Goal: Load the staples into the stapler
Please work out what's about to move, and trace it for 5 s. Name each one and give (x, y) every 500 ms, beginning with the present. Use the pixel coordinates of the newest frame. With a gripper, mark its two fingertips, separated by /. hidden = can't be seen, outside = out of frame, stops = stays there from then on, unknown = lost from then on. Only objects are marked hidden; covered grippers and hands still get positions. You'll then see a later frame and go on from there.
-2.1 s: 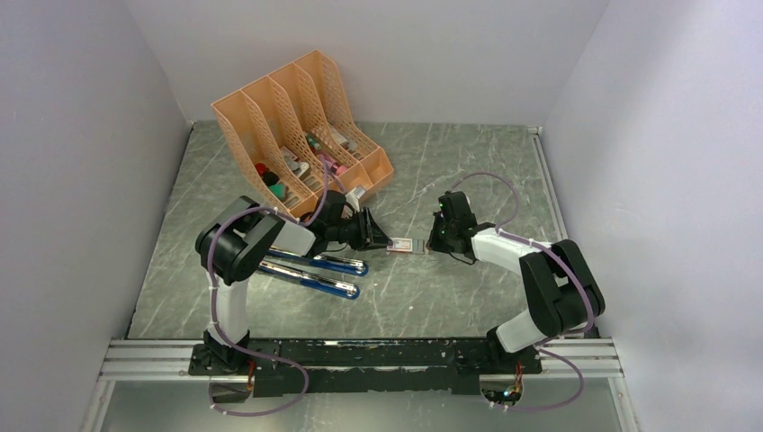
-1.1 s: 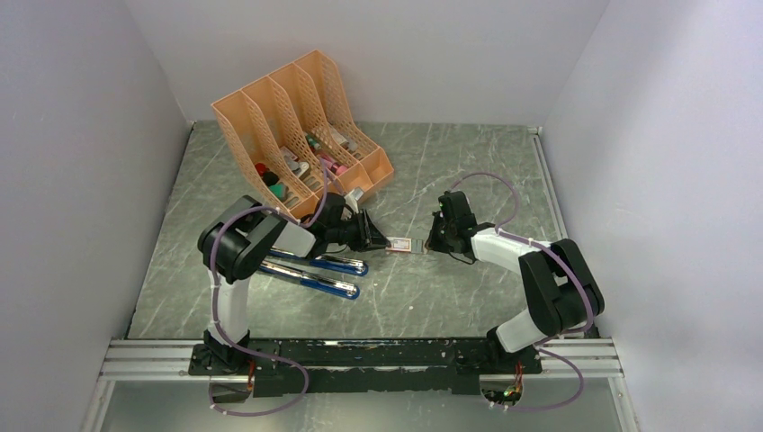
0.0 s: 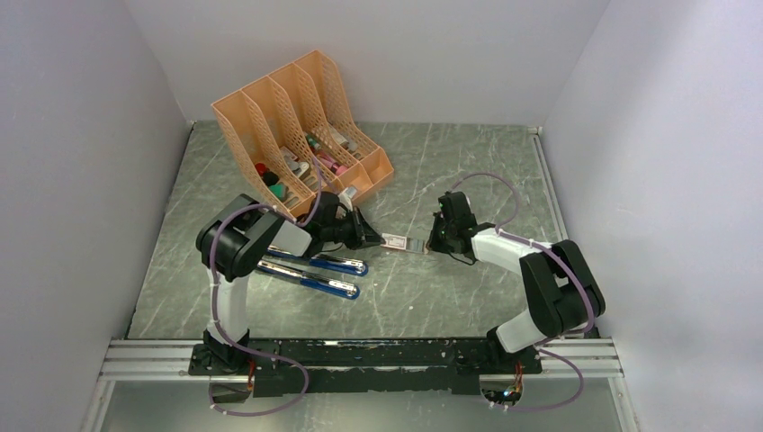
red and white staple box sleeve: (393, 241) (387, 237) (392, 223) stops
robot's left gripper: (385, 242)/(385, 242) (377, 240)/(377, 239) (386, 220)/(387, 220) (378, 227)/(386, 223) (352, 210)/(369, 206) (300, 210)/(325, 205) (291, 225)/(317, 219) (289, 229)/(315, 223) (285, 222)/(314, 218) (289, 207)/(321, 206) (290, 197)/(321, 199)
robot's right gripper: (429, 245)/(429, 245) (437, 248)/(437, 248) (433, 251)/(433, 251) (434, 247)/(441, 248) (454, 224)/(472, 230) (445, 218)/(477, 228) (451, 219)/(483, 230) (441, 228)/(474, 237) (440, 224)/(472, 232) (439, 229)/(470, 234) (422, 238)/(451, 239)

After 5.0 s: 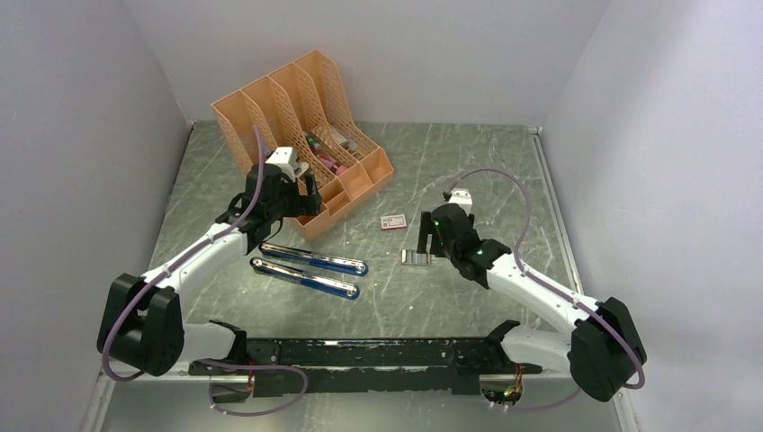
robot's right gripper: (421, 238)/(449, 240) (423, 249)/(435, 250) (424, 253)/(431, 253) (424, 252)/(428, 252) (421, 246)/(425, 247) (422, 252)/(426, 252) stops

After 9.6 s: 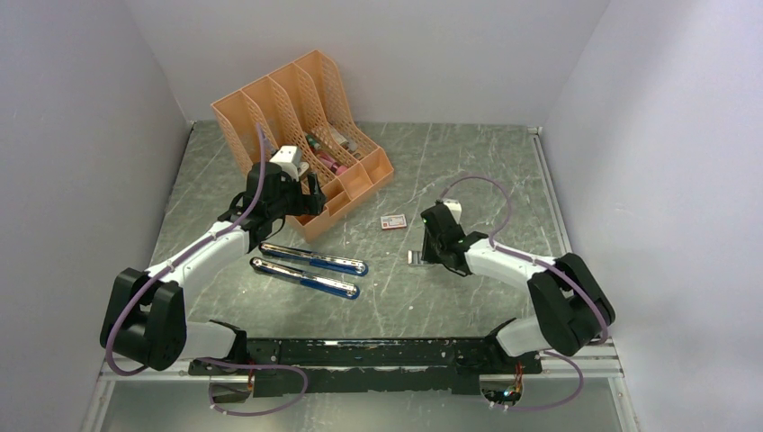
robot's right gripper: (426, 253)/(434, 254) (427, 254)/(435, 256) (429, 256)/(433, 257) (435, 259)/(439, 260) (438, 259)/(441, 259) (432, 250)/(436, 250) (398, 258)/(402, 255) (393, 260)/(406, 253) (404, 259)/(417, 258) (406, 266)/(411, 267) (404, 268)/(409, 269)

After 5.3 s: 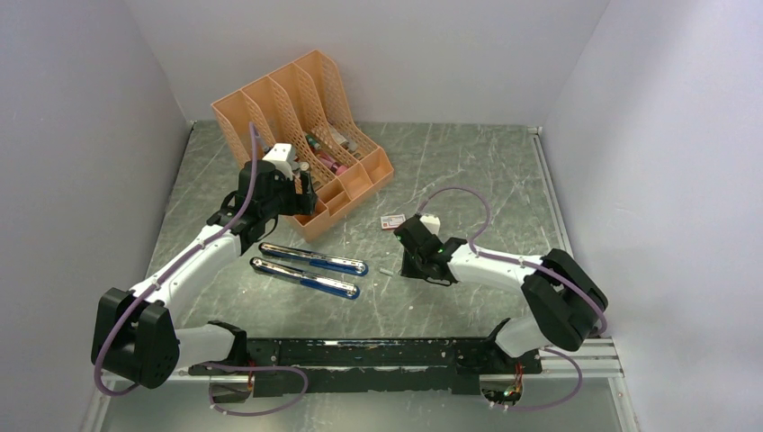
silver staple strip: hidden hidden (389, 237) (380, 224) (366, 215) (364, 218) (365, 219) (367, 219) (371, 218) hidden hidden
robot's left gripper: (289, 194)/(317, 197) (289, 194)/(317, 197) (299, 188)/(327, 193) (342, 193)/(348, 212) (359, 205)/(357, 232) (367, 211)/(363, 234) (369, 217)/(367, 228) (369, 220)/(368, 223) (380, 218)/(380, 221) (391, 285)/(392, 288) (385, 308)/(386, 312)
robot's right gripper: (403, 270)/(408, 271) (406, 271)/(406, 271) (402, 259)/(402, 259) (381, 223)/(381, 223) (369, 214)/(369, 214) (366, 218)/(366, 218) (366, 219)/(366, 219) (367, 220)/(368, 219) (411, 215)/(415, 211) (452, 215)/(458, 216) (457, 219)/(465, 221)

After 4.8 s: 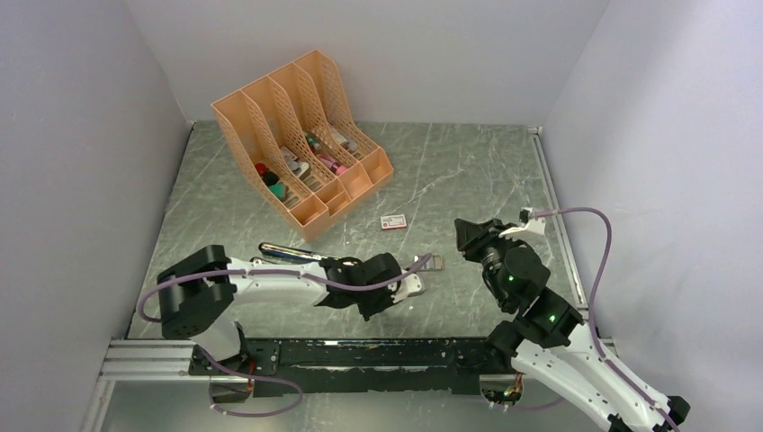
robot's left gripper: (382, 307)/(383, 310) (385, 309)/(386, 314) (378, 297)/(381, 319) (331, 217)/(350, 234) (332, 222)/(349, 238) (333, 223)/(349, 239) (333, 223)/(349, 239) (334, 224)/(350, 239) (333, 223)/(349, 239) (333, 223)/(349, 239) (334, 213)/(355, 234)
robot's right gripper: (458, 219)/(464, 221) (453, 220)/(462, 222) (450, 220)/(460, 222) (401, 246)/(414, 242) (382, 265)/(389, 260) (387, 271)/(393, 266) (389, 273)/(392, 269) (389, 270)/(390, 270) (387, 270)/(390, 268) (385, 271)/(387, 269) (385, 252)/(385, 252)

